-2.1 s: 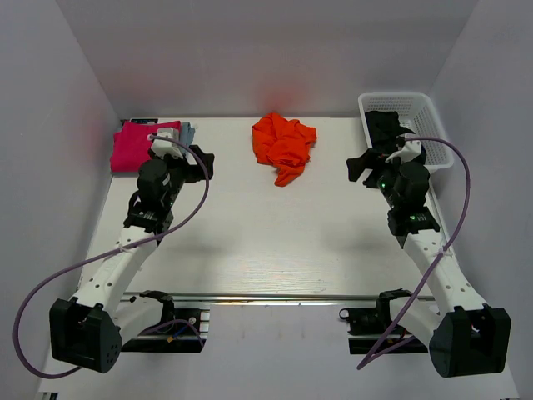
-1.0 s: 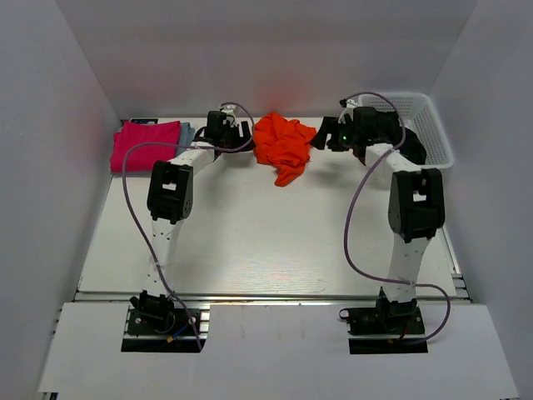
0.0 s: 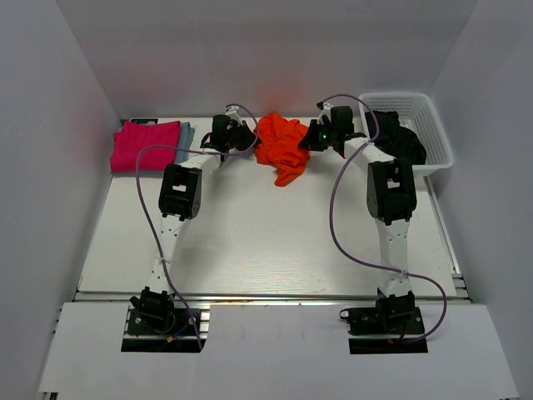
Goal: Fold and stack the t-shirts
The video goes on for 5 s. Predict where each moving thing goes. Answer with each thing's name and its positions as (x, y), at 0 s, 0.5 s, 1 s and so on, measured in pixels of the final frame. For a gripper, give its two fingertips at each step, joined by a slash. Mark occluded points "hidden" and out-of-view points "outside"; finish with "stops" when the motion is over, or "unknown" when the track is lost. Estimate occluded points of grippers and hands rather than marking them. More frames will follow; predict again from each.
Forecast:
orange t-shirt: (283, 146) (287, 151) (280, 143) (267, 138) (261, 143) (263, 164) (264, 187) (264, 203) (265, 191) (269, 179) (269, 179)
robot's left gripper: (261, 141)/(261, 141) (264, 142)/(264, 142) (261, 143)/(261, 143) (205, 119)/(205, 119) (168, 121)/(168, 121) (161, 129)/(161, 129) (177, 126)/(177, 126) (220, 169)/(220, 169) (224, 142)/(224, 142) (216, 131)/(238, 130) (218, 128)/(243, 129)
robot's right gripper: (299, 146)/(299, 146) (295, 137)/(295, 137) (303, 81)/(303, 81) (358, 74)/(358, 74) (388, 85)/(388, 85) (423, 92)/(423, 92) (411, 108)/(411, 108) (341, 154)/(341, 154) (340, 140)/(340, 140) (328, 133)/(350, 130) (314, 140)/(336, 138)

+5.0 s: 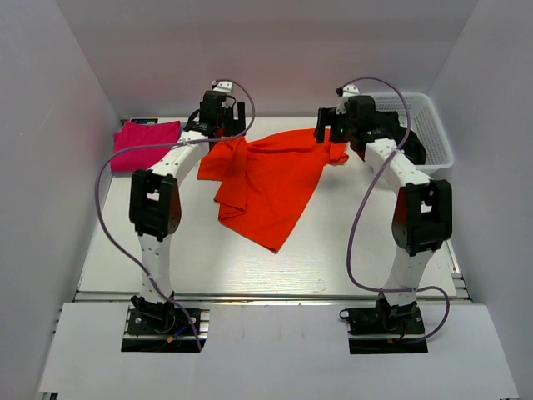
orange t-shirt: (269, 179) (269, 179) (269, 179) (269, 179) (269, 179) (269, 179) (269, 179) (269, 179) (269, 178) (272, 169) (306, 162)
robot's left gripper: (218, 126)/(242, 127) (256, 189)/(277, 195) (259, 219)/(279, 226) (280, 232)/(297, 245) (276, 247)/(276, 247) (272, 246)/(272, 246) (270, 246)/(270, 246) (270, 246)/(270, 246) (268, 245)/(268, 245) (248, 211)/(248, 211) (201, 139)/(201, 139)
robot's right gripper: (315, 134)/(338, 132) (303, 160)/(323, 160) (298, 169)/(317, 169) (318, 163)/(339, 167) (322, 163)/(343, 169) (323, 155)/(341, 160) (324, 154)/(341, 159) (326, 159)/(339, 164) (333, 162)/(333, 162) (347, 132)/(347, 132) (390, 93)/(390, 93)

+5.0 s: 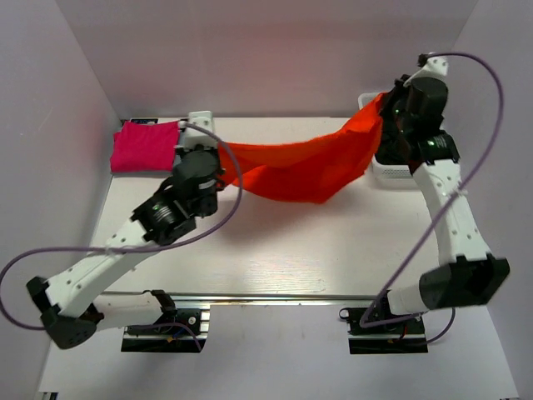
orange t-shirt: (304, 161) (321, 176) (338, 192) (347, 215) (307, 235) (287, 221) (279, 206) (275, 195) (275, 199) (277, 205) (277, 206)
robot's left gripper: (205, 142)/(205, 142) (156, 93)/(156, 93) (112, 89)/(112, 89) (148, 111)/(148, 111) (220, 146)/(220, 146) (196, 156)/(196, 156) (191, 137)/(191, 137) (196, 133)/(196, 133) (191, 156)/(191, 156) (190, 174)/(190, 174) (177, 199)/(200, 193)
robot's right gripper: (385, 96)/(385, 96) (450, 63)/(450, 63) outside outside (384, 121)/(384, 121) (347, 129)/(347, 129) (337, 113)/(337, 113) (336, 114)/(336, 114) (342, 145)/(342, 145) (348, 188)/(348, 188) (342, 203)/(352, 209)

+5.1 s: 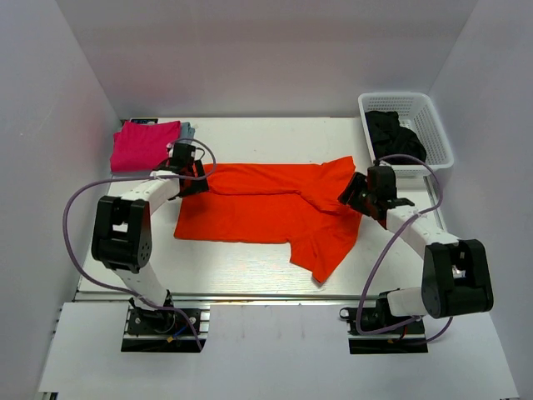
robot's left gripper: (176, 196)/(201, 190) (201, 167)/(223, 162) (193, 184)/(214, 177) (185, 184)/(208, 179) (187, 177)/(210, 172) (165, 238)/(188, 223) (168, 249)/(183, 237) (177, 236)/(177, 236) (180, 238)/(180, 238) (190, 231)/(190, 231) (179, 219)/(184, 215)
robot's right gripper: (339, 197)/(353, 204) (315, 168)/(335, 174) (318, 167)/(336, 176) (318, 154)/(337, 161) (306, 154)/(327, 153) (310, 216)/(332, 214) (316, 254)/(336, 255) (326, 260)/(326, 260) (344, 251)/(344, 251) (326, 236)/(326, 236) (328, 208)/(328, 208)

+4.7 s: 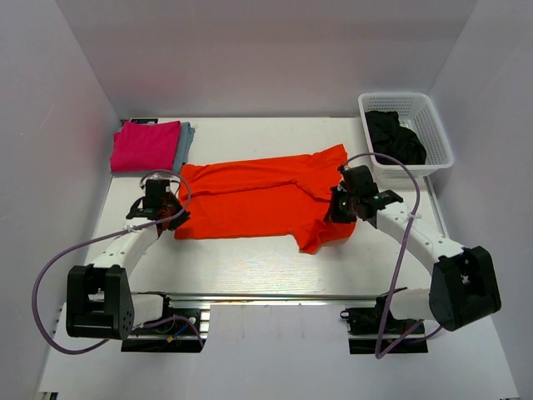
orange t-shirt: (274, 198) (273, 197) (273, 197) (273, 196) (274, 190) (272, 184) (271, 178) stops
robot's left gripper: (187, 218)/(187, 218) (173, 235)/(182, 227) (176, 237)/(179, 234) (180, 222)/(180, 222) (180, 202)/(180, 202) (179, 183)/(179, 183) (177, 176)/(181, 173) (171, 178)/(191, 164) (208, 177)/(228, 169) (207, 183)/(227, 175) (206, 183)/(226, 175)
robot's right gripper: (325, 219)/(325, 219) (326, 210)/(326, 210) (326, 216)/(326, 216) (325, 211)/(325, 211) (331, 181)/(331, 181) (330, 156)/(330, 156) (324, 141)/(327, 142) (323, 151)/(343, 152) (331, 184)/(343, 185) (342, 177)/(342, 177) (335, 177)/(352, 179)

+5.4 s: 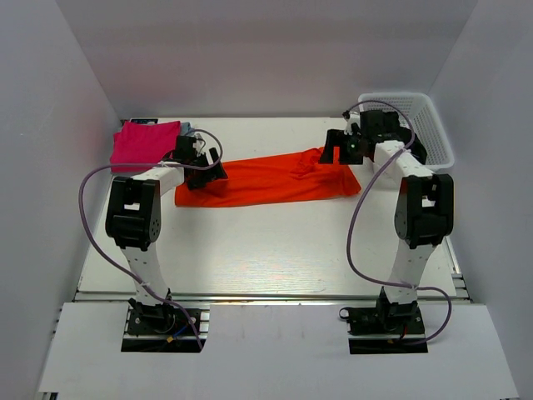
orange t-shirt: (269, 177) (268, 181) (268, 197) (269, 208) (268, 213) (272, 206) (292, 184) (300, 181) stops
robot's left gripper: (205, 186)/(225, 177) (204, 188)/(225, 180) (226, 237)/(246, 231) (240, 268)/(260, 269) (236, 223)/(259, 226) (226, 206)/(252, 207) (227, 211)/(251, 212) (238, 232)/(255, 235) (252, 240)/(257, 241) (256, 248)/(256, 248) (257, 251)/(257, 251)
robot's right gripper: (318, 162)/(338, 163) (289, 169)/(305, 169) (275, 148)/(290, 151) (272, 151)/(287, 150) (282, 160)/(303, 158) (285, 178)/(306, 178) (310, 142)/(329, 143) (292, 138)/(313, 132) (297, 205)/(316, 205) (298, 247)/(313, 249) (293, 257)/(305, 258)

